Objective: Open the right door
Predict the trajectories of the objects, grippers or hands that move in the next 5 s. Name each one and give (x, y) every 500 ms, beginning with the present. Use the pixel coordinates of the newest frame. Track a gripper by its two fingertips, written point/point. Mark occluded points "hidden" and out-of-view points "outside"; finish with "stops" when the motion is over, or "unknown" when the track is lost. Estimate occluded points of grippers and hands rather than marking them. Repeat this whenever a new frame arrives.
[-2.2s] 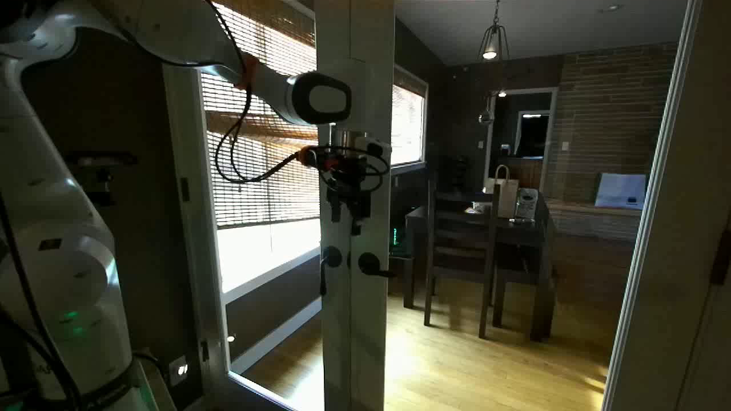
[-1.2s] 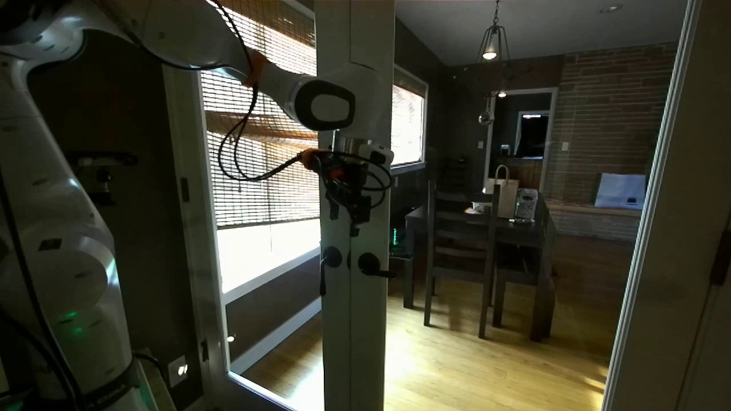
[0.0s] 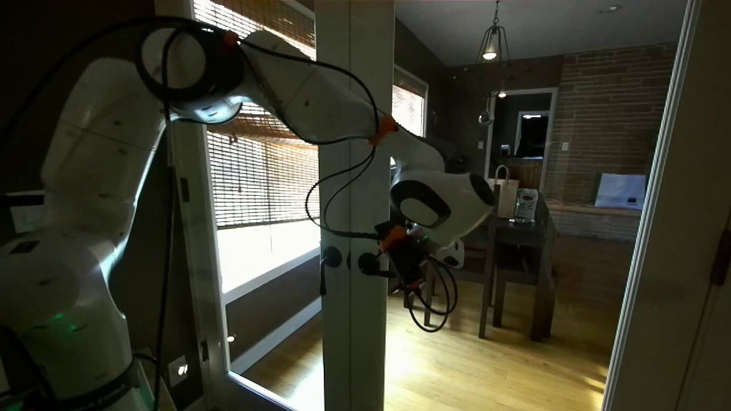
gripper: (392, 292)/(377, 262) (395, 289)/(387, 271) (393, 284)/(388, 272) (392, 286)/(388, 276) (390, 291)/(388, 280) (386, 298)/(385, 287) (378, 305)/(379, 294) (360, 317)/(361, 306) (338, 354)/(338, 342) (378, 381)/(377, 372) (410, 378)/(396, 349)

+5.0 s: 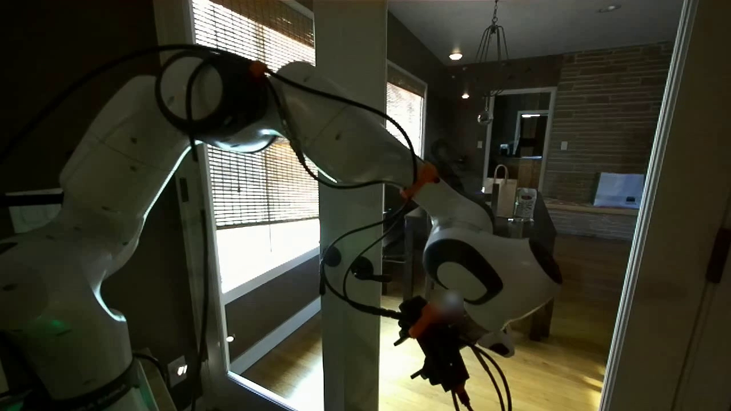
gripper: (410, 378)/(396, 349) (413, 330)/(382, 303) (403, 315)/(371, 292) (407, 299)/(374, 287) (391, 287)/(358, 279) (386, 268)/(353, 263) (383, 266)/(356, 262) (376, 270)/(365, 268) (371, 267)/(371, 267) (377, 276)/(377, 276) (381, 284)/(381, 284)

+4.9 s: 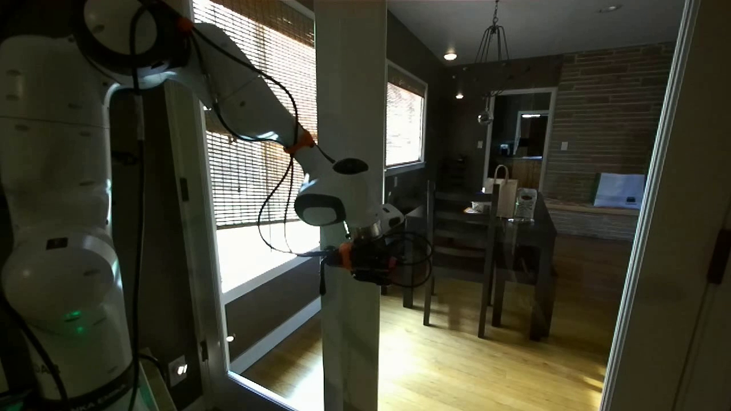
gripper: (380, 283)/(379, 283) (382, 290)/(382, 290) (382, 289)/(381, 289) (374, 276)/(373, 276) (351, 261)/(351, 261) (311, 258)/(310, 258) (284, 250)/(284, 250) (290, 235)/(290, 235) (305, 231)/(305, 231) (323, 235)/(323, 235) (327, 240)/(327, 240)

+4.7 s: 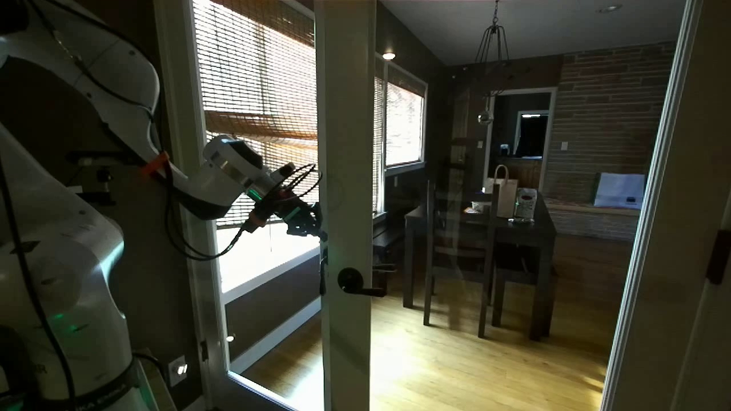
white glass-panel door: (512, 205) (512, 205) (512, 205) (512, 205) (511, 205) (508, 205) (504, 205) (500, 205) (497, 205) (493, 205) (489, 205)
gripper: (326, 238)/(326, 238) (328, 240)/(328, 241) (331, 239)/(331, 240) (339, 238)/(339, 238) (337, 248)/(337, 249) (334, 256)/(334, 256) (329, 262)/(329, 262) (331, 263)/(331, 263) (338, 263)/(338, 263) (336, 274)/(336, 275) (337, 295)/(337, 295)

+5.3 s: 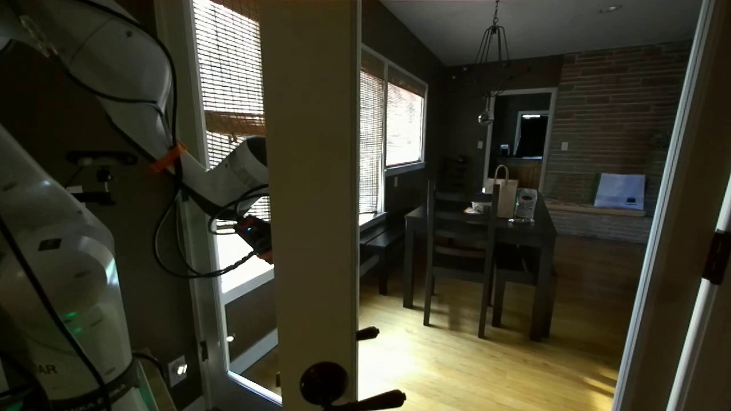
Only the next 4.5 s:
gripper: (335, 310)/(335, 310) (331, 332)/(331, 333) (337, 347)/(337, 347) (353, 355)/(353, 356) (366, 383)/(366, 383) outside outside outside (427, 366)/(427, 366) (366, 337)/(361, 338)

